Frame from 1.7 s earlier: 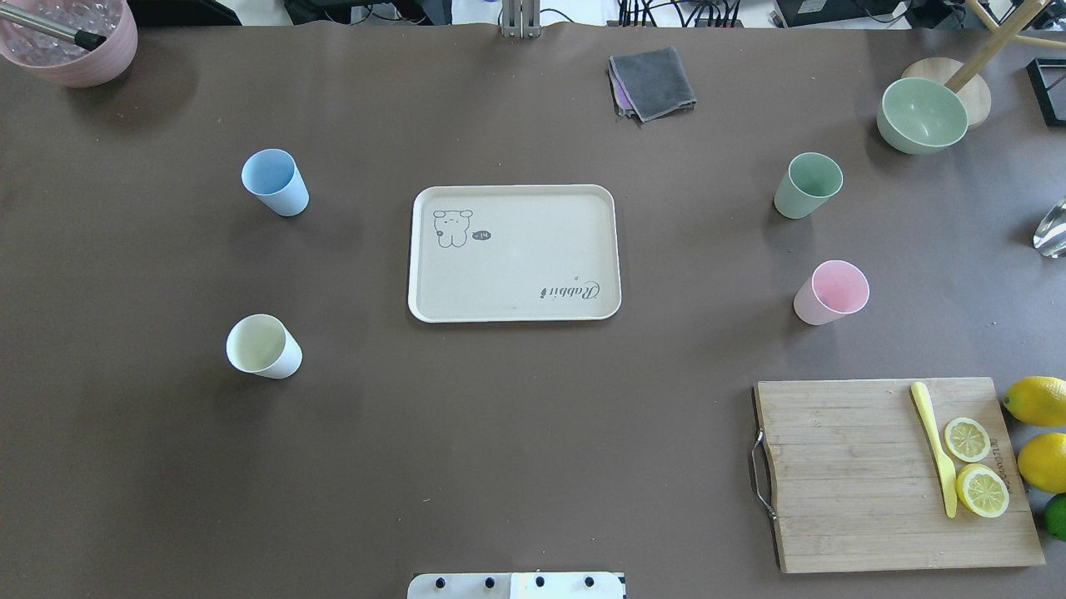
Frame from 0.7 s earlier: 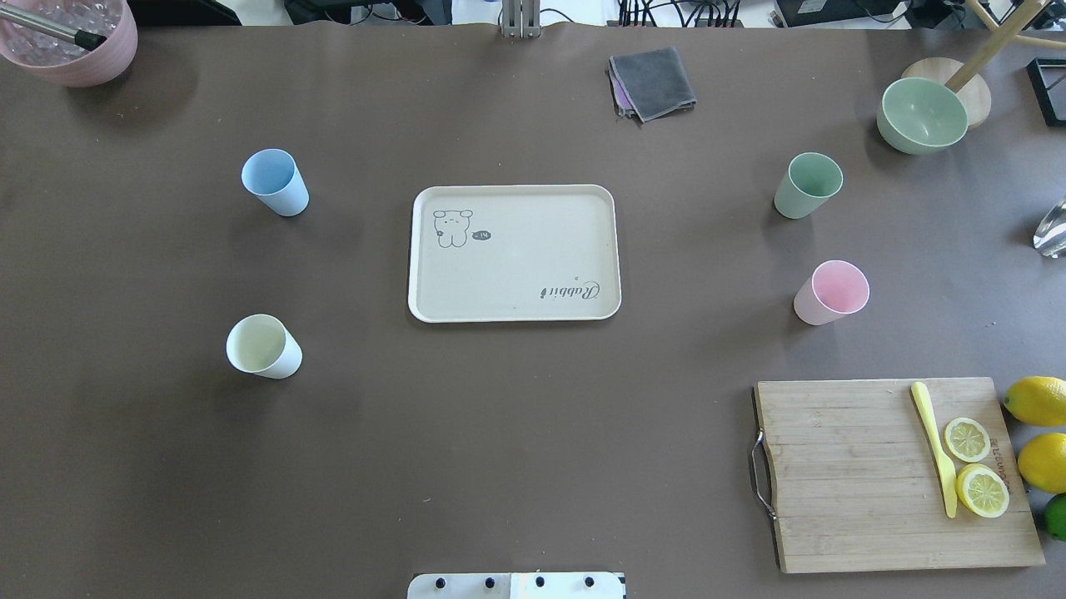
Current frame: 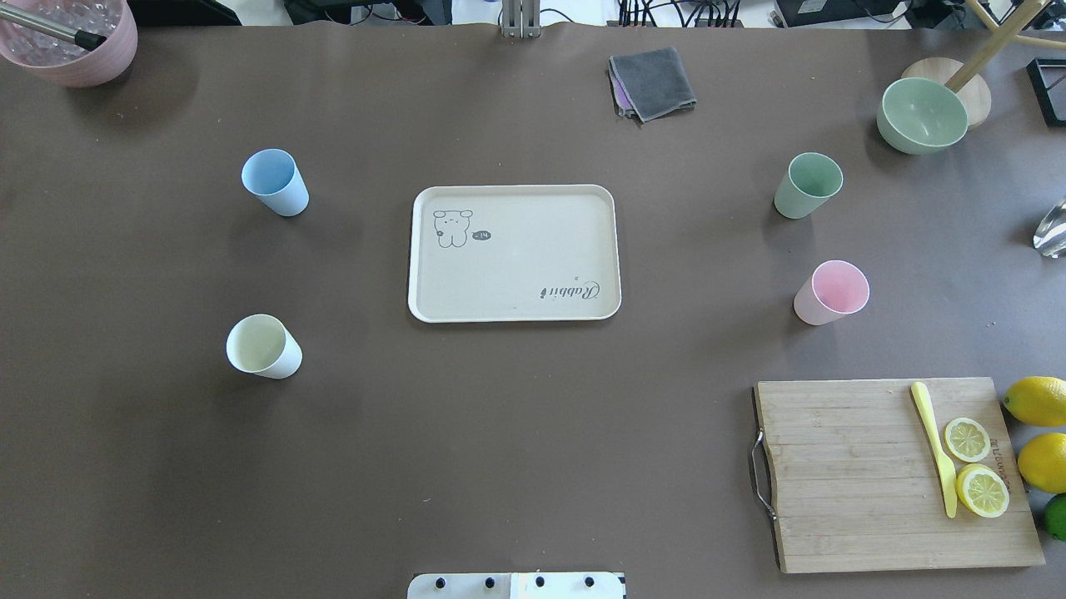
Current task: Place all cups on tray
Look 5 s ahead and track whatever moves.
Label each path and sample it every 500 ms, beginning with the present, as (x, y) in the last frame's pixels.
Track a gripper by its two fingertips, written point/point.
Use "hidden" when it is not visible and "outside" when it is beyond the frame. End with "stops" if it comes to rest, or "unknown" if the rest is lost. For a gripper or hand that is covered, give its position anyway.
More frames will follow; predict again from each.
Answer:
pink cup: (831, 293) (831, 293) (831, 293) (831, 293) (828, 291) (802, 276) (759, 257) (658, 226) (599, 235) (587, 246) (585, 253)
cream cup: (263, 346) (263, 346) (263, 346) (263, 346) (263, 346) (263, 346) (263, 346) (263, 346) (264, 346) (298, 334) (377, 291)
robot's left gripper: outside outside outside outside/(21, 233) outside/(27, 229) outside/(54, 231) (98, 279)/(157, 277) (159, 321)/(216, 326) (222, 328)/(268, 334) (270, 327)/(281, 329) (355, 285)/(357, 285)
robot's right gripper: outside outside (962, 245)/(1014, 237) (859, 273)/(910, 265) (836, 290)/(880, 283) (844, 291)/(859, 288) (783, 250)/(785, 250) (667, 225)/(669, 225) (622, 235)/(624, 235) (612, 245)/(614, 245) (605, 247)/(615, 247)

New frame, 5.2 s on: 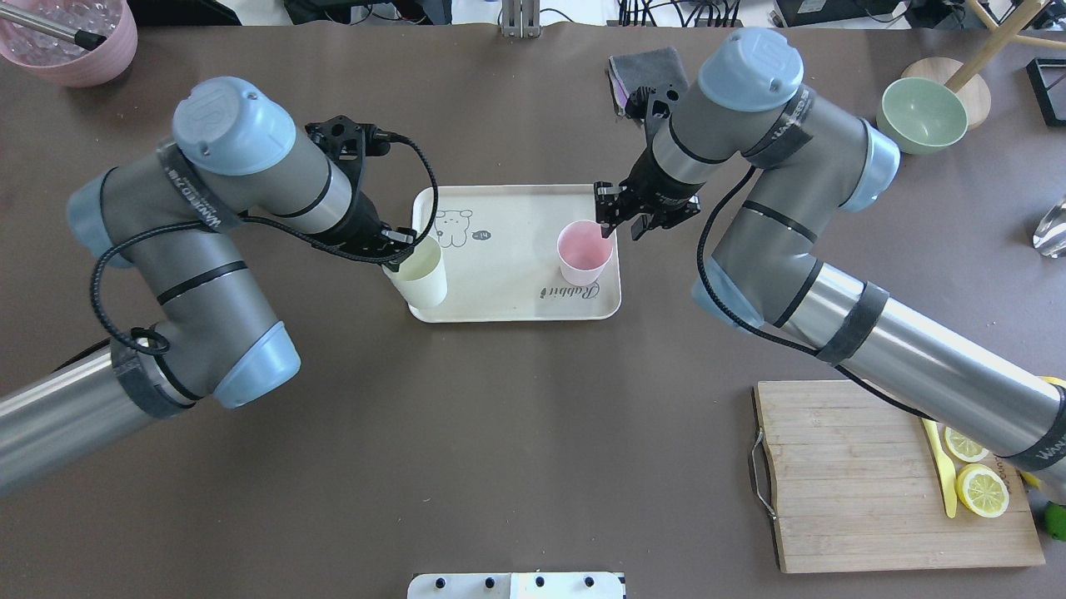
cream cup: (416, 271) (456, 246) stops
green cup: hidden (808, 185) (808, 185) (808, 185) (793, 178) (758, 163) (723, 147) (635, 178) (605, 180) (592, 185) (590, 190)
blue cup: hidden hidden hidden hidden hidden hidden (275, 181) (275, 181) (298, 166) (362, 164) (427, 190)
robot's left gripper: (398, 264)/(400, 264) (435, 239)/(437, 239) (427, 226)/(454, 226) (402, 207)/(462, 206) (400, 197)/(460, 195) (281, 122)/(340, 128) (212, 129)/(269, 138) (219, 167)/(273, 177) (253, 172)/(272, 176) (336, 151)/(338, 151) (421, 192)/(424, 192)
robot's right gripper: (610, 227)/(636, 230) (697, 155)/(753, 162) (793, 135)/(848, 138) (807, 165)/(862, 164) (811, 187)/(853, 186) (808, 175)/(810, 175) (724, 156)/(726, 156) (649, 185)/(651, 185) (627, 184)/(629, 184) (609, 183)/(620, 184) (616, 157)/(671, 164)

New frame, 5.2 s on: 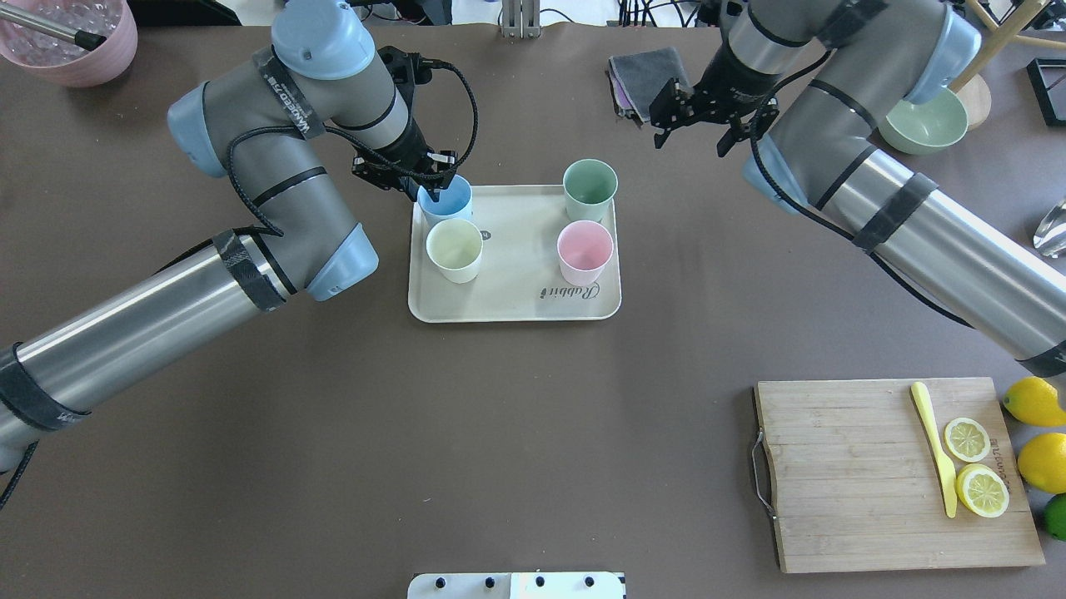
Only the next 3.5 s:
robot's left gripper: (422, 196)/(433, 196) (326, 144)/(384, 146) (149, 99)/(210, 113) outside/(26, 140) outside outside outside outside
robot's right gripper: (659, 144)/(716, 152) (729, 127)/(785, 136) (877, 119)/(932, 122) (1024, 137)/outside outside outside outside outside

